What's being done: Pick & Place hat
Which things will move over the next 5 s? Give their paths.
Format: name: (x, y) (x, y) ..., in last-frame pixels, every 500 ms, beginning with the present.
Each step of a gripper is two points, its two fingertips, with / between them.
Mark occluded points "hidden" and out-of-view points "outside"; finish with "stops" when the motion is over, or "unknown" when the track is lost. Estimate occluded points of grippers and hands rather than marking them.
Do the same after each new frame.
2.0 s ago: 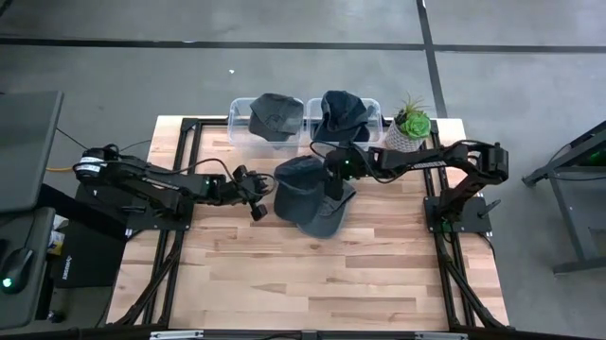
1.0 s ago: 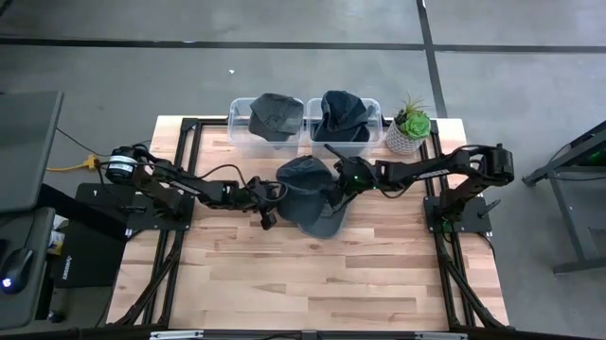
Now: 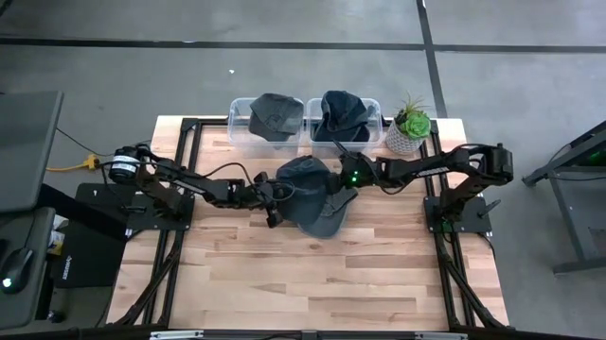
dark navy baseball cap: (303, 189) (303, 189) (303, 190) (302, 191) (302, 193) (301, 195) (311, 180) (323, 160) (341, 132) (342, 106) (344, 99)
robot's left gripper: (288, 198)/(288, 198) (288, 201)/(288, 201) (288, 202)/(288, 202) (287, 202)/(287, 202) (287, 203)/(287, 203) (287, 203)/(287, 203) (291, 191)/(291, 191) (298, 164)/(298, 164) (308, 150)/(309, 152) (324, 134)/(332, 151) (340, 117)/(347, 131)
robot's right gripper: (322, 182)/(329, 180) (322, 181)/(326, 171) (322, 180)/(325, 169) (304, 184)/(307, 174) (302, 196)/(304, 186) (302, 192)/(302, 191) (309, 177)/(309, 177) (323, 151)/(323, 151) (347, 118)/(347, 118) (350, 85)/(350, 85) (347, 82)/(347, 82)

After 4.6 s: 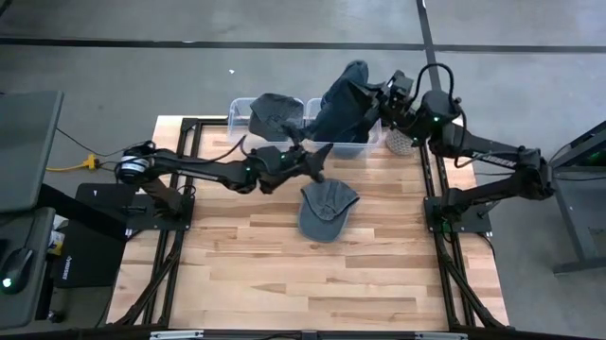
dark navy baseball cap: (341, 101) (344, 99) (345, 98) (345, 101) (347, 107) (348, 106) (348, 107) (349, 106) (349, 102) (350, 89) (360, 77)
robot's left gripper: (326, 128)/(334, 145) (343, 117)/(350, 131) (335, 107)/(343, 120) (332, 105)/(339, 118) (337, 105)/(344, 117) (335, 104)/(335, 104) (339, 102)/(339, 102) (338, 101)/(338, 101) (336, 99)/(336, 99) (337, 96)/(337, 96) (345, 87)/(345, 87)
robot's right gripper: (348, 83)/(348, 83) (347, 83)/(347, 83) (344, 92)/(344, 92) (348, 92)/(348, 92) (345, 100)/(345, 100) (346, 101)/(346, 101) (345, 105)/(346, 104) (347, 113)/(348, 101) (358, 116)/(359, 102) (378, 110)/(384, 97) (380, 98)/(387, 86)

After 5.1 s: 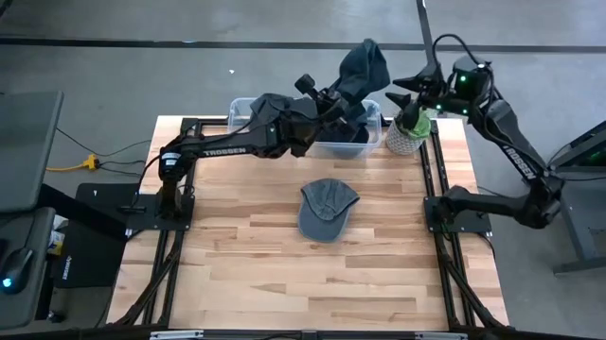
dark navy baseball cap: (362, 75) (369, 76) (374, 79) (376, 81) (376, 77) (367, 80) (347, 95) (344, 102) (341, 108) stops
robot's left gripper: (346, 83)/(346, 83) (352, 85)/(352, 85) (359, 90)/(359, 90) (361, 91)/(361, 91) (357, 86)/(358, 89) (333, 72)/(339, 80) (299, 88)/(305, 96) (284, 109)/(290, 116) (257, 120)/(262, 126) (262, 131)/(265, 138) (280, 156)/(282, 160)
robot's right gripper: (383, 94)/(389, 83) (391, 85)/(395, 73) (383, 97)/(382, 84) (379, 92)/(379, 91) (380, 84)/(380, 84) (379, 84)/(379, 84) (361, 97)/(361, 97) (356, 111)/(357, 111) (351, 116)/(354, 114) (353, 117)/(359, 112) (369, 119)/(374, 114)

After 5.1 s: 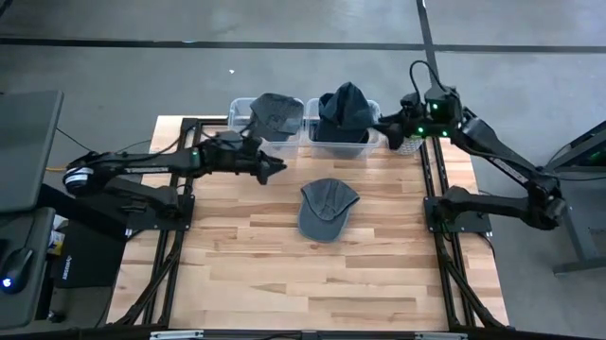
grey-blue baseball cap: (327, 210) (327, 210) (327, 210) (326, 210) (324, 208) (319, 203) (314, 193) (311, 176) (307, 159) (302, 152) (298, 153)
robot's left gripper: (284, 162)/(287, 165) (294, 179)/(297, 181) (294, 182)/(297, 184) (294, 184)/(296, 186) (294, 185)/(296, 187) (294, 185)/(296, 187) (291, 176)/(293, 178) (273, 150)/(273, 151) (273, 147)/(274, 148) (278, 141)/(280, 146) (284, 143)/(287, 148)
robot's right gripper: (370, 124)/(375, 119) (370, 187)/(369, 176) (361, 207)/(359, 195) (352, 206)/(349, 196) (344, 216)/(339, 206) (338, 212)/(338, 211) (330, 205)/(330, 204) (325, 183)/(324, 182) (321, 161)/(321, 160) (317, 164)/(317, 163) (313, 164)/(313, 164)

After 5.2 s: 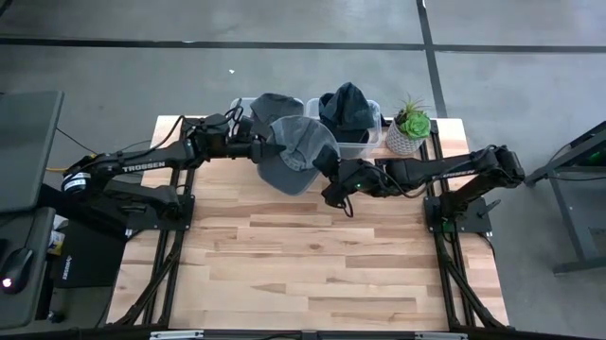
grey-blue baseball cap: (298, 154) (298, 155) (298, 151) (294, 131) (280, 107) (272, 98) (272, 100) (272, 101) (272, 103) (270, 107) (268, 113)
robot's left gripper: (284, 144)/(286, 147) (285, 146)/(285, 146) (285, 143)/(285, 143) (282, 128)/(282, 128) (263, 106)/(263, 106) (254, 92)/(254, 92) (250, 93)/(250, 93) (259, 96)/(259, 96) (261, 100)/(261, 100) (262, 106)/(263, 107) (255, 99)/(263, 105)
robot's right gripper: (313, 164)/(313, 164) (313, 164)/(313, 164) (315, 165)/(311, 159) (323, 147)/(321, 138) (332, 145)/(336, 134) (334, 159)/(338, 148) (357, 153)/(362, 143) stops

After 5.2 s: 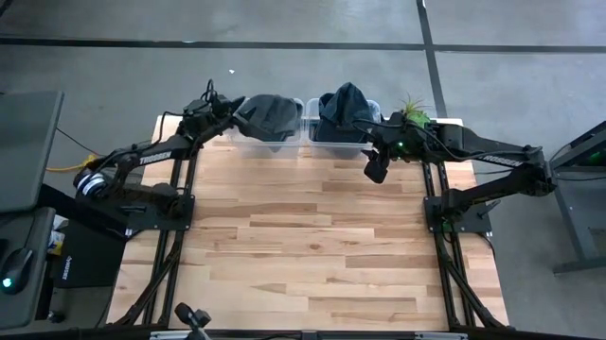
robot's left gripper: (251, 98)/(259, 104) (240, 101)/(246, 108) (230, 129)/(231, 132) (222, 155)/(222, 155) (223, 165)/(223, 165) (221, 158)/(221, 158) (219, 155)/(219, 155) (225, 156)/(225, 156) (237, 169)/(237, 169) (240, 179)/(240, 179) (240, 180)/(240, 180)
robot's right gripper: (360, 152)/(365, 142) (358, 158)/(362, 148) (359, 155)/(363, 147) (365, 158)/(368, 153) (381, 153)/(382, 151) (389, 153)/(389, 153) (384, 166)/(384, 166) (386, 173)/(386, 173) (381, 178)/(381, 178) (380, 184)/(380, 184) (380, 184)/(380, 184)

